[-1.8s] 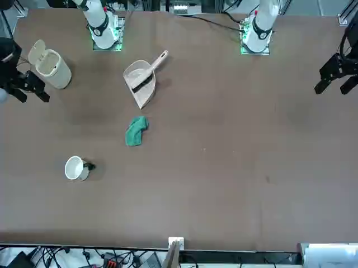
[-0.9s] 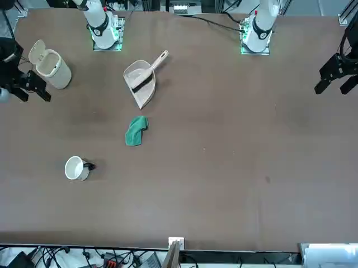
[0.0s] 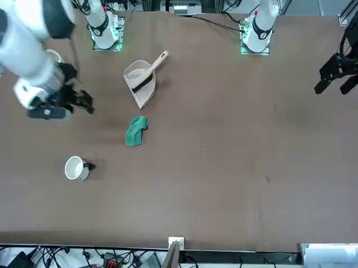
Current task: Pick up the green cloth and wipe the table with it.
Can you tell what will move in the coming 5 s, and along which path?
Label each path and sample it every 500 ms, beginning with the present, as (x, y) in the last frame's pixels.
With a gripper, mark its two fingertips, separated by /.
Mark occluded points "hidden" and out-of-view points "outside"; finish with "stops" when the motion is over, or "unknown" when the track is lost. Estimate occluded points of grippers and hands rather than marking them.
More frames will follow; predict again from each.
green cloth: (136, 131) (136, 131) (136, 131) (136, 131) (136, 131) (136, 131) (134, 128) (114, 120) (94, 111) (91, 110) (94, 109)
left gripper: (71, 112)/(91, 113) (98, 119)/(114, 121) (124, 126)/(138, 130) (130, 127)/(142, 133) (134, 129)/(143, 134) (136, 129)/(141, 133) (133, 127)/(137, 130) (113, 118)/(116, 121) (92, 110)/(96, 112) (89, 108)/(93, 109) (93, 108)/(97, 109)

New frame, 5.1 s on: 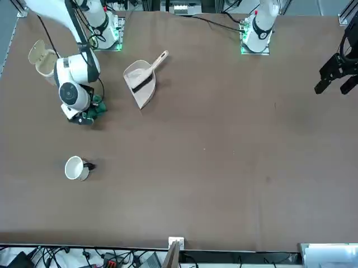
green cloth: (95, 109) (106, 108) (111, 108) (96, 106) (84, 106) (102, 107) (105, 111) (109, 118) (118, 123) (128, 126) (133, 127)
left gripper: (94, 108)/(98, 109) (105, 108)/(109, 109) (110, 107)/(114, 109) (93, 107)/(97, 108) (83, 106)/(87, 106) (100, 108)/(104, 108) (103, 111)/(107, 112) (106, 114)/(111, 114) (115, 118)/(119, 117) (125, 121)/(130, 121) (130, 125)/(138, 125)

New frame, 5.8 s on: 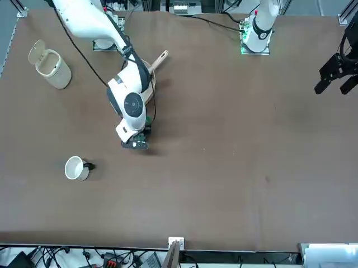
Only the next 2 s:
left gripper: (138, 131)/(150, 131) (109, 134)/(124, 133) (79, 135)/(98, 135) (51, 132)/(73, 131) (34, 125)/(57, 124)

